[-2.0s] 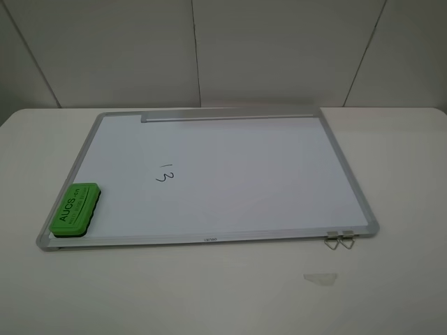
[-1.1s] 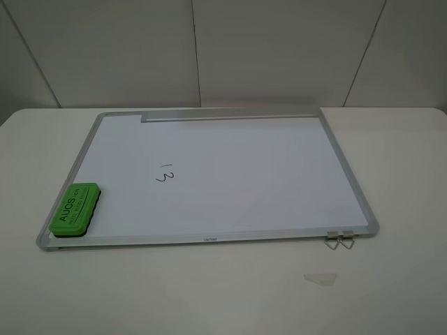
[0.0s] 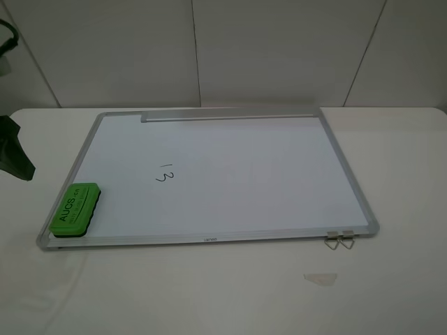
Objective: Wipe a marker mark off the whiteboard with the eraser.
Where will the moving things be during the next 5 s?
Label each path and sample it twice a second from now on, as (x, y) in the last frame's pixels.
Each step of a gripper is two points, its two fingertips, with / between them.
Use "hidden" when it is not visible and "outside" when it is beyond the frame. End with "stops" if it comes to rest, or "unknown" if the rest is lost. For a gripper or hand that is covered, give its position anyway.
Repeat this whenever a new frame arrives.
green whiteboard eraser: (75, 210) (75, 210) (75, 210) (75, 210) (76, 210) (76, 210) (73, 196) (88, 141) (151, 146) (181, 166) (172, 167)
black robot gripper: (0, 184)/(30, 180) (33, 195)/(71, 192) (56, 203)/(99, 200) (48, 204)/(93, 200) (57, 215)/(99, 212) (58, 216)/(94, 214) (53, 203)/(91, 201) (70, 144)/(105, 148) (138, 144)/(163, 154) (167, 161)/(190, 174) (159, 161)/(181, 176)

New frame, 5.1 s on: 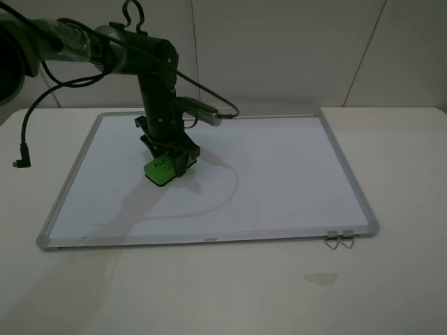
green whiteboard eraser: (170, 167) (147, 156) (148, 157) (149, 157) (149, 157) (109, 173) (68, 189) (68, 207) (68, 217) stops
black robot gripper: (157, 161)/(180, 176) (133, 154)/(157, 165) (134, 154)/(159, 165) (134, 155)/(161, 165) (134, 156)/(163, 165) (92, 177)/(125, 179) (49, 197)/(88, 193) (49, 213)/(88, 211) (47, 217)/(86, 214) (34, 196)/(76, 194) (7, 192)/(31, 191)

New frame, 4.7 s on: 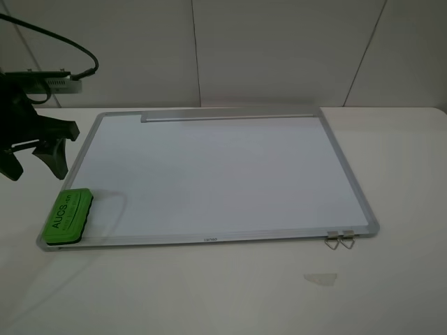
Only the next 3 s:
black robot gripper: (15, 181)/(62, 179) (1, 202)/(6, 200) outside outside outside outside outside

